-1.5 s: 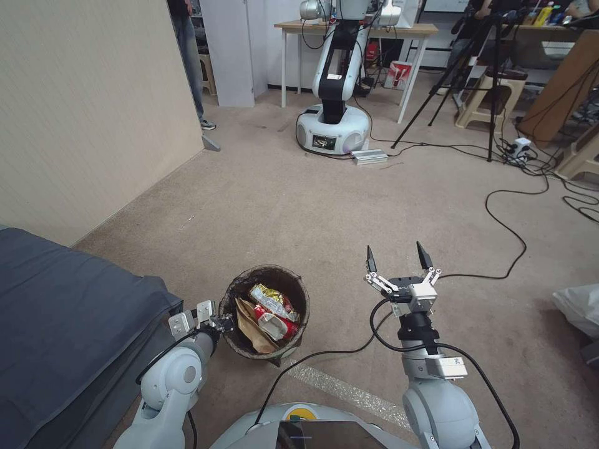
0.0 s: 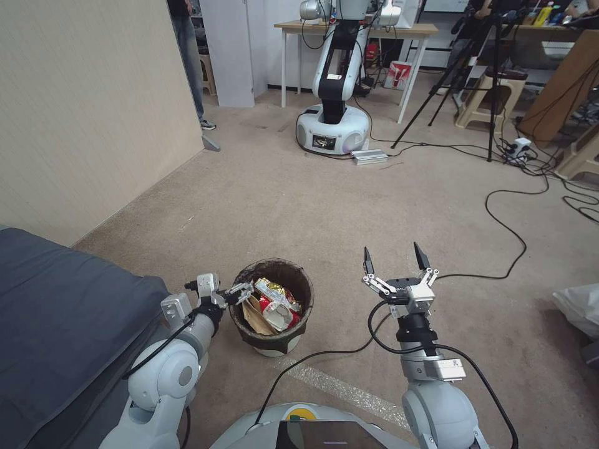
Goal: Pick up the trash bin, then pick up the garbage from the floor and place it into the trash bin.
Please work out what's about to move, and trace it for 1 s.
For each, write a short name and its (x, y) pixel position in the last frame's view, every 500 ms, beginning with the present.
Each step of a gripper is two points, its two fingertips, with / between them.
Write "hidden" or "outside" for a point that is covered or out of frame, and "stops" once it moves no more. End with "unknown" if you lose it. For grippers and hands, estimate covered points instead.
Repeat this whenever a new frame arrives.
robot's left gripper: (226, 298)/(255, 288) (214, 242)/(252, 248) (206, 247)/(245, 253)
robot's right gripper: (413, 245)/(367, 250) (423, 248)/(375, 250) (442, 269)/(394, 265)

